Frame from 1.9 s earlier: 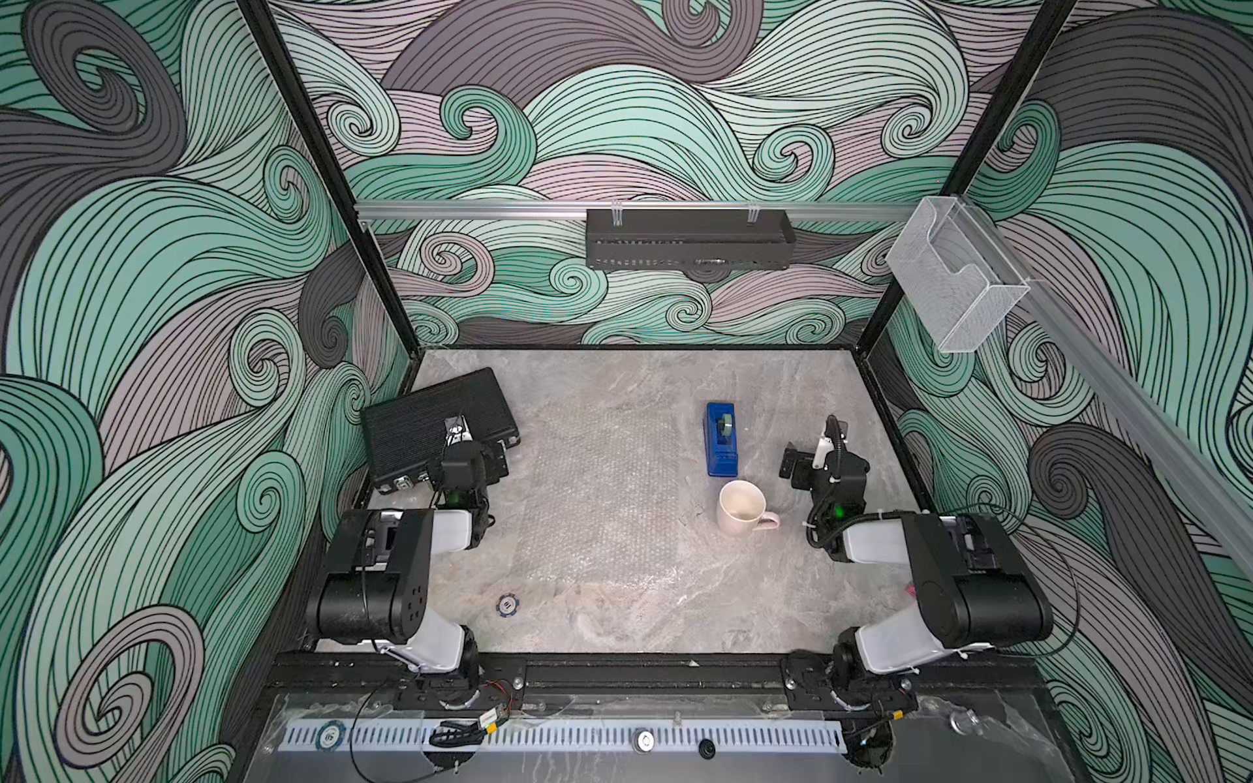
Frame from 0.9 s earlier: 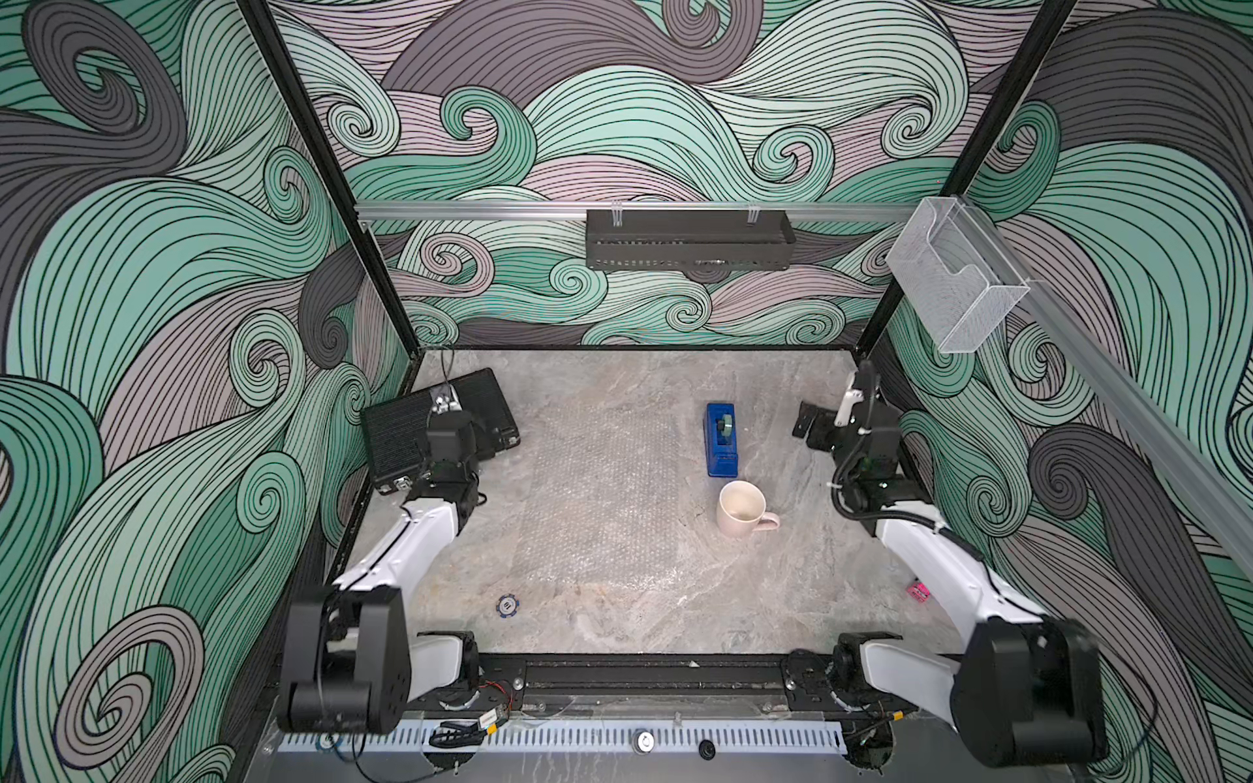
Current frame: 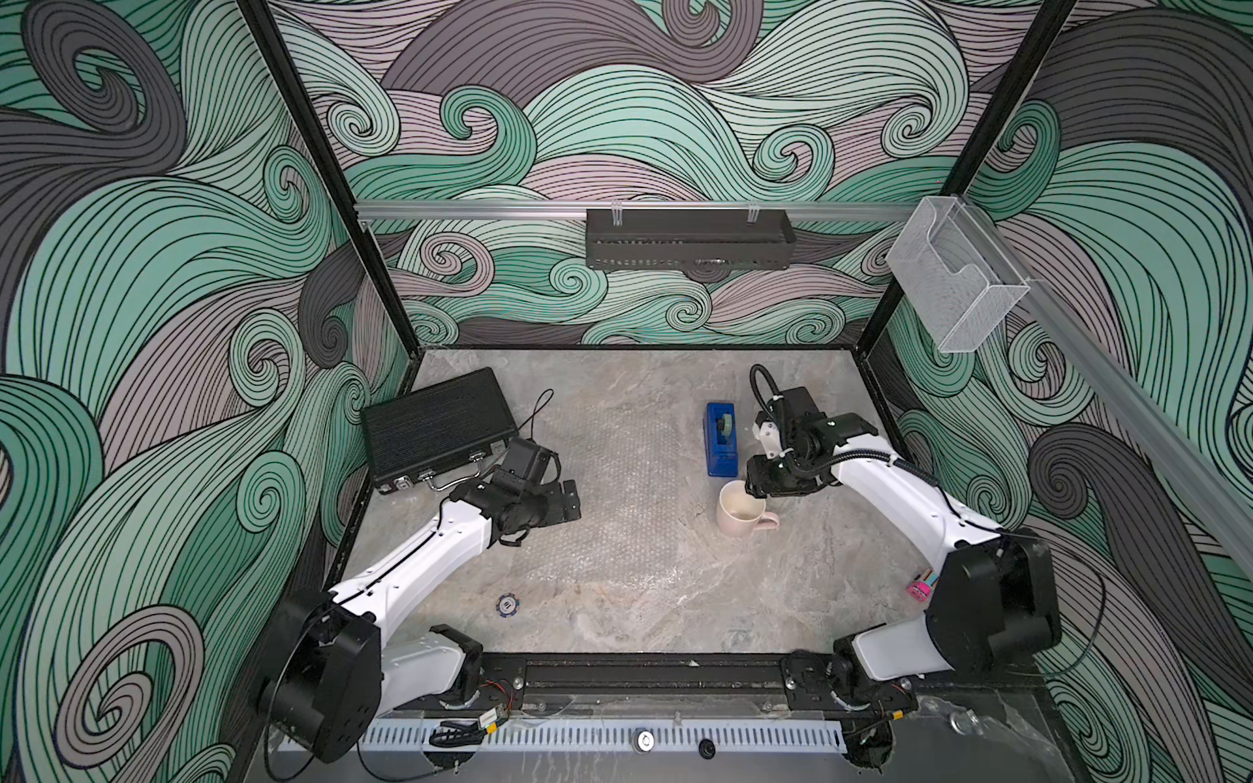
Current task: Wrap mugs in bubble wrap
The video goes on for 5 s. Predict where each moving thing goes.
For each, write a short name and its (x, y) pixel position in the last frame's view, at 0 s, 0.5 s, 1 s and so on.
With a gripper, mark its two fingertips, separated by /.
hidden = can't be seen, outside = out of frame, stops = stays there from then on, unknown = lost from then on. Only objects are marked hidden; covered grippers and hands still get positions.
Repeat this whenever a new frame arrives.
cream mug: (742, 507) (738, 505) (734, 497) (667, 485) (623, 481) (609, 477) stops
robot's left gripper: (532, 513)/(578, 503) (546, 536)/(587, 523) (554, 536)/(595, 521) (506, 518)/(550, 493) (504, 536)/(549, 512) (506, 550)/(550, 527) (502, 563)/(546, 538) (502, 573)/(540, 551) (511, 582)/(537, 564) (540, 546)/(541, 546) (563, 488)/(563, 488)
robot's right gripper: (747, 491)/(772, 489) (749, 490)/(757, 488) (752, 487)/(754, 486) (683, 459)/(685, 457) (624, 459)/(625, 457) (610, 456)/(611, 454) (597, 454)/(612, 423) (626, 408)/(660, 378) (658, 457)/(695, 437) (658, 465)/(695, 450) (645, 468)/(681, 456)

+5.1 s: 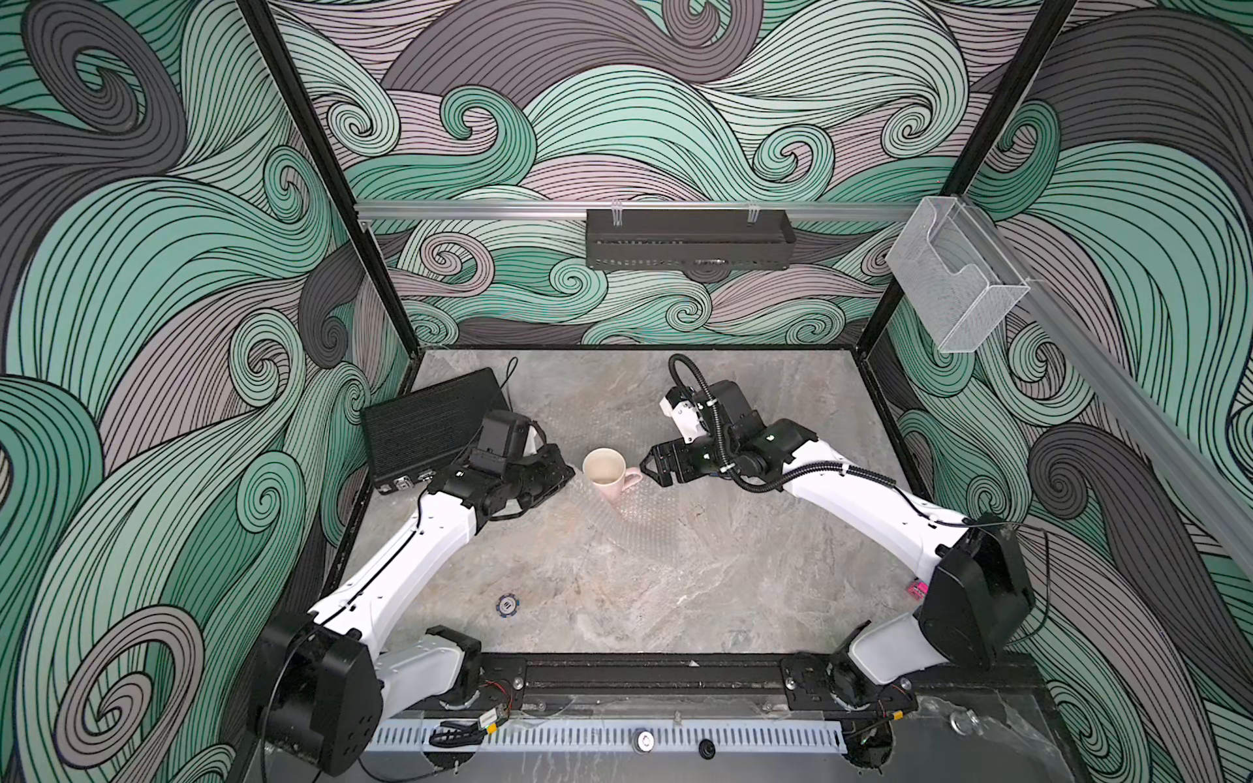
robot's left gripper: (573, 473)/(573, 473) (598, 458)/(598, 457) (598, 464)/(620, 449) (600, 458)/(626, 438) (604, 451)/(627, 428) (604, 452)/(628, 429) (573, 429)/(605, 409) (568, 484)/(600, 466) stops
robot's right gripper: (642, 467)/(678, 456) (627, 461)/(660, 451) (616, 465)/(648, 458) (605, 470)/(637, 465) (601, 463)/(632, 462) (608, 462)/(630, 463) (612, 452)/(624, 452) (618, 453)/(624, 453) (613, 459)/(629, 457) (610, 475)/(636, 464) (600, 517)/(617, 509)

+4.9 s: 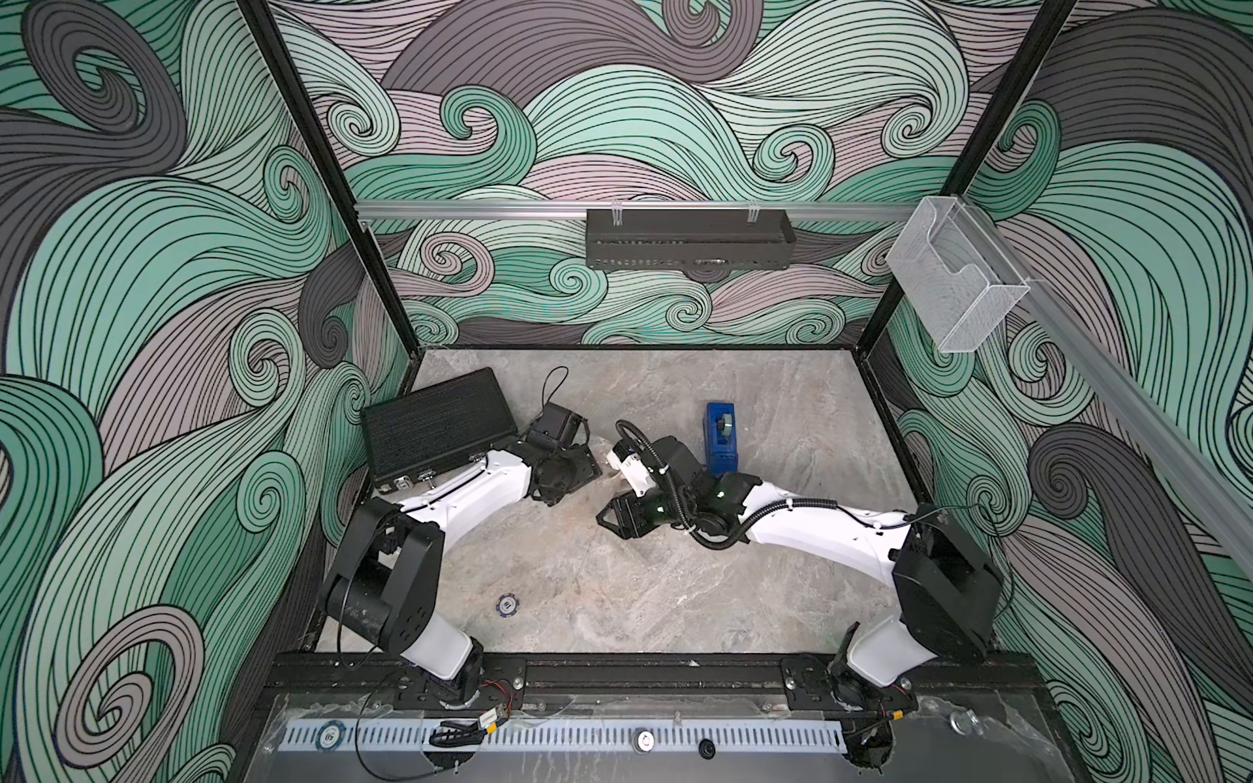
robot's right gripper: (598, 519)/(619, 509) (615, 509)/(618, 508) (629, 503)/(651, 500) (647, 427)/(678, 428) (663, 449)/(693, 448) (676, 440)/(704, 441) (681, 437)/(690, 438) (660, 413)/(661, 413) (626, 425)/(627, 425) (602, 444)/(603, 444) (595, 467)/(596, 467)

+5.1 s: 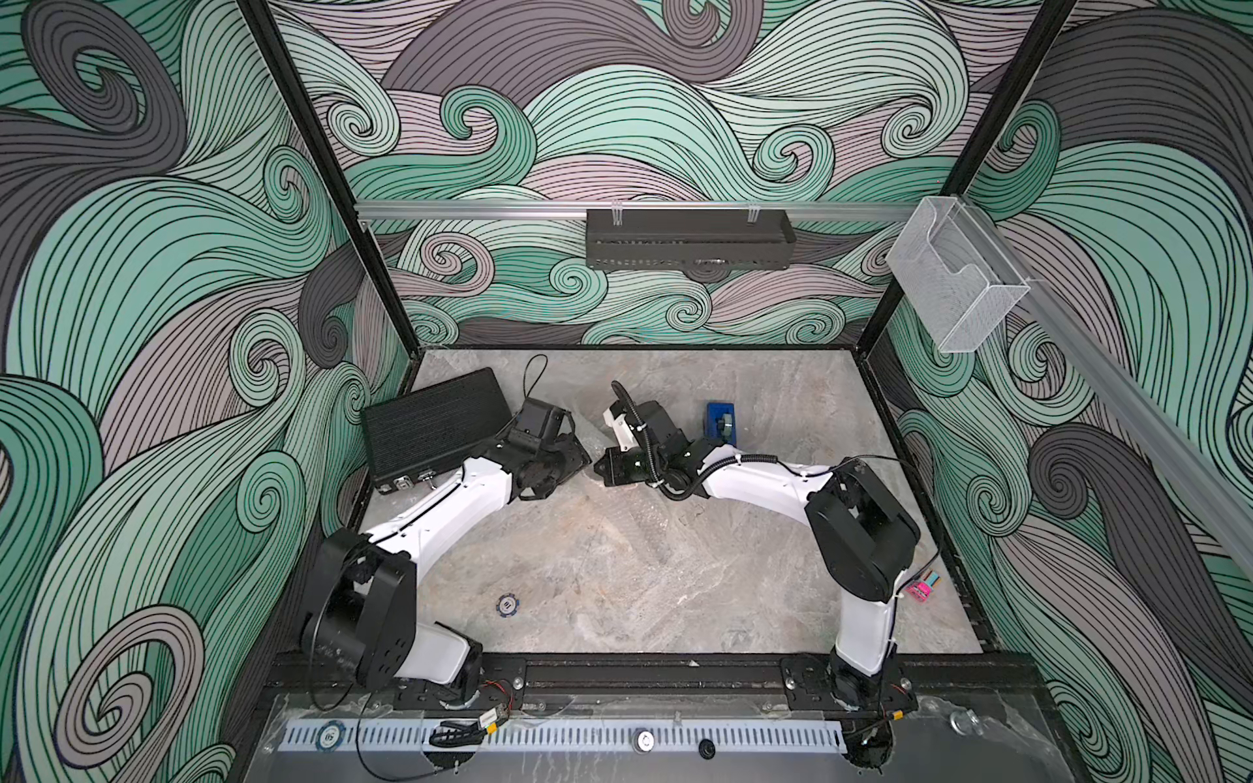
robot's left gripper: (560, 475)/(586, 455) (557, 463)/(588, 442) (563, 475)/(590, 460) (561, 480)/(585, 466) (561, 485)/(584, 471) (562, 484)/(585, 469) (523, 469)/(556, 445) (489, 421)/(519, 411) (499, 422)/(525, 428) (495, 424)/(523, 433) (510, 418)/(532, 426)
robot's right gripper: (595, 469)/(596, 469) (592, 471)/(593, 471) (590, 471)/(593, 470) (593, 459)/(614, 453) (613, 431)/(644, 430) (598, 464)/(630, 455) stops

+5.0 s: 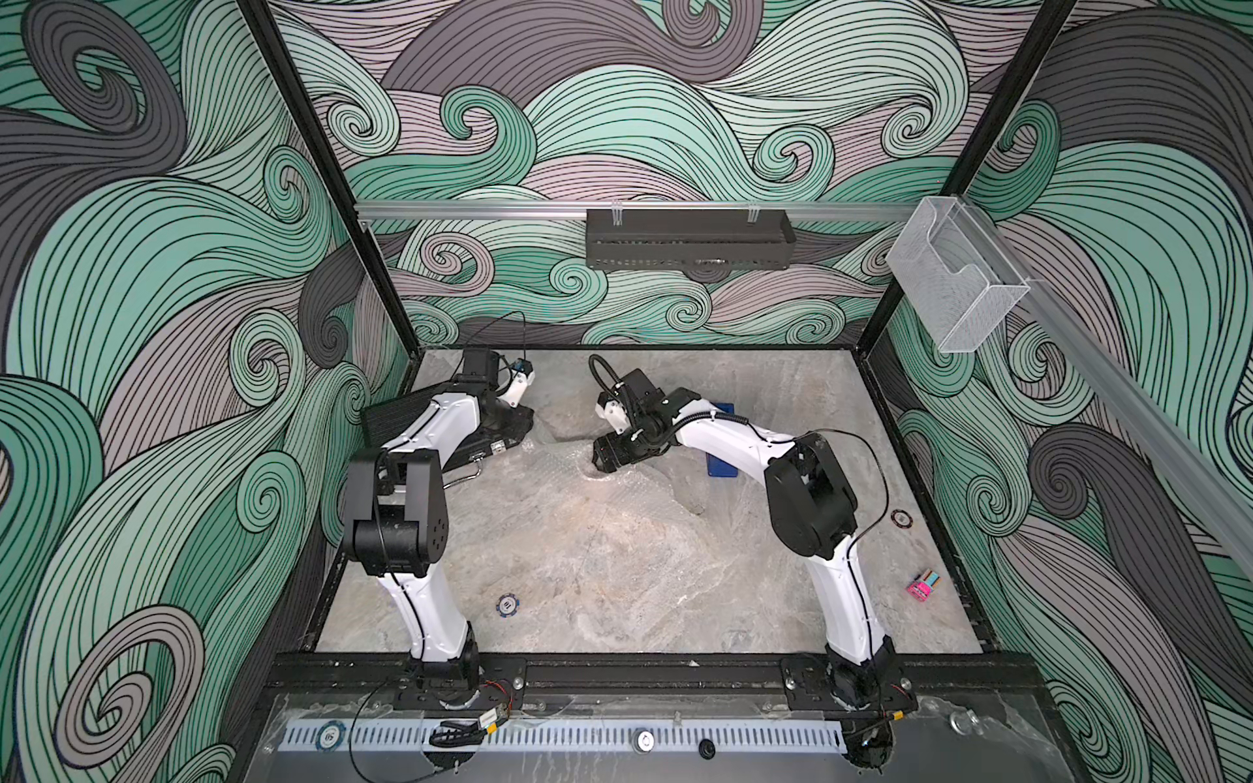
robot's left gripper: (512, 418)/(532, 426) (529, 419)/(530, 419) (510, 399)/(532, 406) (506, 391)/(537, 389) (515, 417)/(541, 405) (530, 422)/(537, 418) (541, 418)/(541, 417) (583, 440)/(583, 440) (598, 454)/(598, 454) (599, 460)/(599, 460) (605, 463)/(605, 463)
robot's right gripper: (595, 467)/(624, 456) (594, 467)/(622, 456) (595, 467)/(622, 456) (594, 467)/(622, 456) (594, 467)/(622, 456) (594, 467)/(622, 456) (595, 467)/(621, 456) (594, 467)/(621, 457) (596, 465)/(624, 457) (599, 457)/(627, 454) (597, 438)/(625, 441)

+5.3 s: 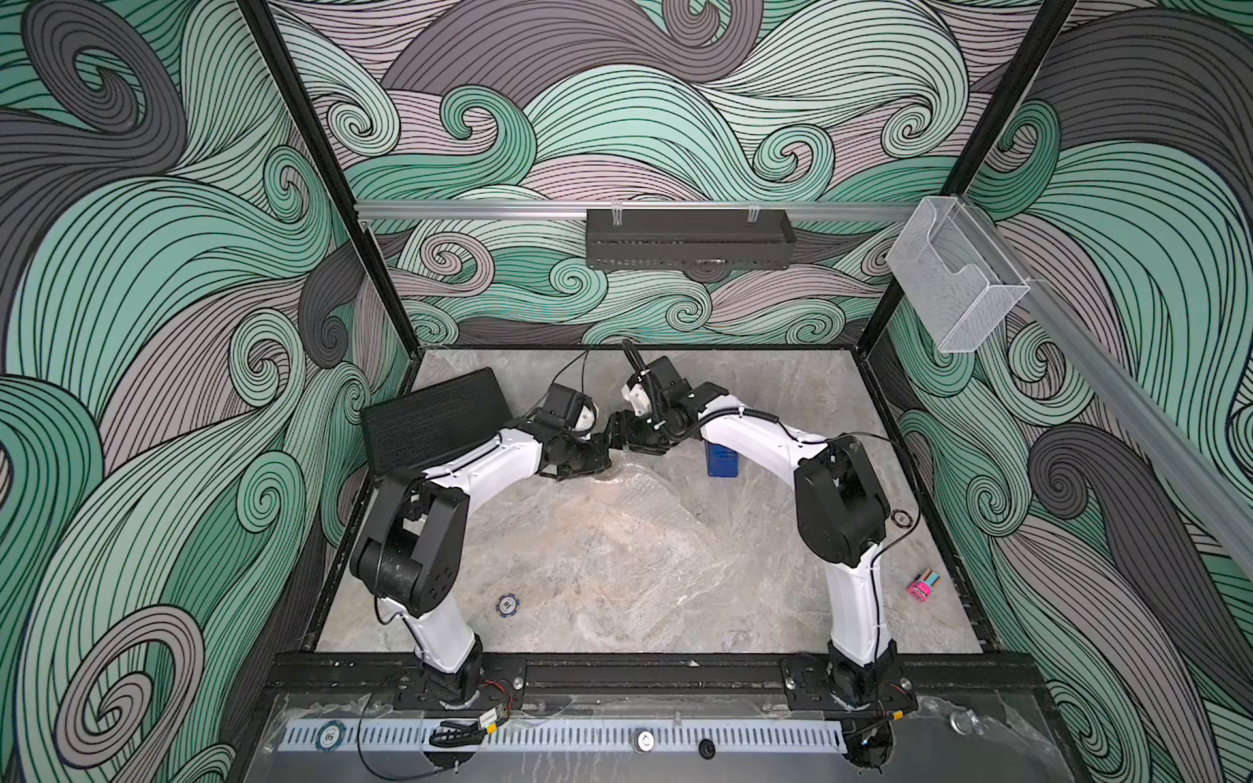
robot's left gripper: (611, 465)/(611, 465) (612, 467)/(615, 467) (609, 465)/(625, 462) (611, 466)/(627, 463) (619, 467)/(622, 466) (619, 469)/(620, 469) (616, 469)/(616, 469) (602, 463)/(616, 459) (619, 438)/(636, 431) (590, 420)/(614, 408) (539, 451)/(569, 436)
robot's right gripper: (600, 443)/(628, 448) (606, 451)/(632, 455) (609, 447)/(631, 449) (609, 447)/(635, 450) (617, 455)/(643, 460) (615, 462)/(639, 467) (614, 468)/(638, 471) (614, 460)/(636, 462) (610, 473)/(632, 474) stops

